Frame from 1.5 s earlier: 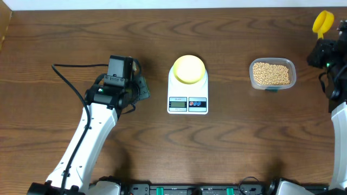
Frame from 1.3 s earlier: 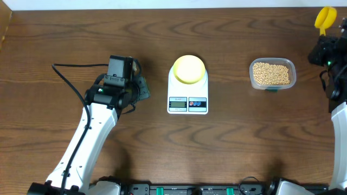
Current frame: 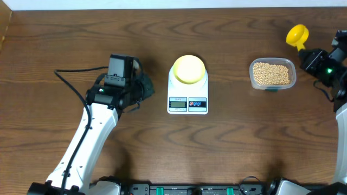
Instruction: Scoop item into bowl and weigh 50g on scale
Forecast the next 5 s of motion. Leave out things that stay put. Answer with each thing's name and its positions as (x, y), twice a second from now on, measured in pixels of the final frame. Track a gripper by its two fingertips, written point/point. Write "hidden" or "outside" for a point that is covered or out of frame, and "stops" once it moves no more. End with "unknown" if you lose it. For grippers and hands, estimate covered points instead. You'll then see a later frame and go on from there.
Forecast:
yellow plastic scoop: (298, 38) (291, 57) (283, 76) (282, 79) (281, 79) (274, 76) (270, 74) stops
robot's left gripper: (151, 86)/(152, 86) (170, 95)/(171, 95) (176, 103)/(177, 103) (174, 115)/(175, 115) (179, 109)/(179, 109) (170, 114)/(171, 115) (176, 115)/(177, 115) (184, 105)/(185, 105) (192, 107)/(192, 107) (191, 103)/(192, 104) (192, 102)/(193, 102)
robot's right gripper: (300, 53)/(300, 53) (295, 65)/(295, 65) (287, 87)/(287, 87) (288, 90)/(288, 90) (288, 90)/(288, 90) (280, 85)/(280, 85) (272, 87)/(272, 87) (276, 85)/(276, 85) stops

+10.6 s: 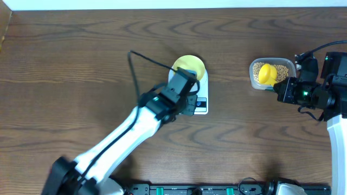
yellow plastic scoop: (268, 76) (268, 77) (268, 74) (270, 68) (273, 64) (279, 58) (283, 59) (287, 60) (287, 67) (289, 68) (292, 68)
robot's left gripper: (187, 98)/(190, 99) (160, 98)/(185, 102) (117, 103)/(142, 94) (106, 103)/(132, 93) stops
robot's right gripper: (275, 87)/(275, 87) (274, 88)/(274, 88) (274, 87)/(274, 87) (277, 77)/(277, 77) (277, 80)/(277, 80) (287, 68)/(287, 68) (292, 71)/(292, 71) (292, 70)/(292, 70) (287, 77)/(287, 77) (290, 80)/(290, 80) (293, 80)/(293, 80)

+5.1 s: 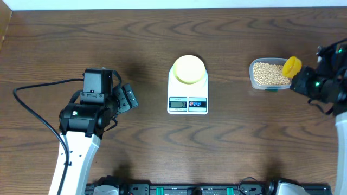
yellow plastic scoop: (292, 69) (285, 67) (281, 69) (279, 71) (276, 72) (271, 72) (268, 73) (267, 73) (266, 73) (267, 73) (273, 73)
robot's right gripper: (295, 78)/(295, 78) (290, 71)/(290, 71) (287, 72)/(287, 72) (285, 74)/(285, 74) (282, 76)/(282, 76) (276, 78)/(276, 78) (270, 76)/(270, 76) (273, 81)/(273, 81) (277, 82)/(277, 82) (275, 79)/(275, 79) (284, 81)/(284, 81)

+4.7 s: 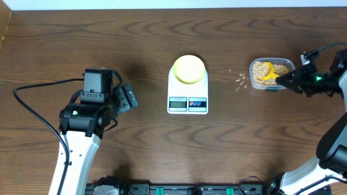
yellow plastic scoop: (268, 72) (277, 73) (274, 70) (274, 68) (264, 63) (250, 57) (231, 55) (211, 56) (204, 58) (200, 61) (197, 61)
robot's right gripper: (278, 80)/(278, 80) (287, 81)/(287, 81) (286, 80)/(286, 80) (287, 79)/(287, 79) (283, 74)/(283, 74) (263, 68)/(263, 68) (245, 68)/(245, 68) (227, 65)/(227, 65) (210, 67)/(210, 67) (209, 69)/(209, 69) (206, 70)/(206, 70)

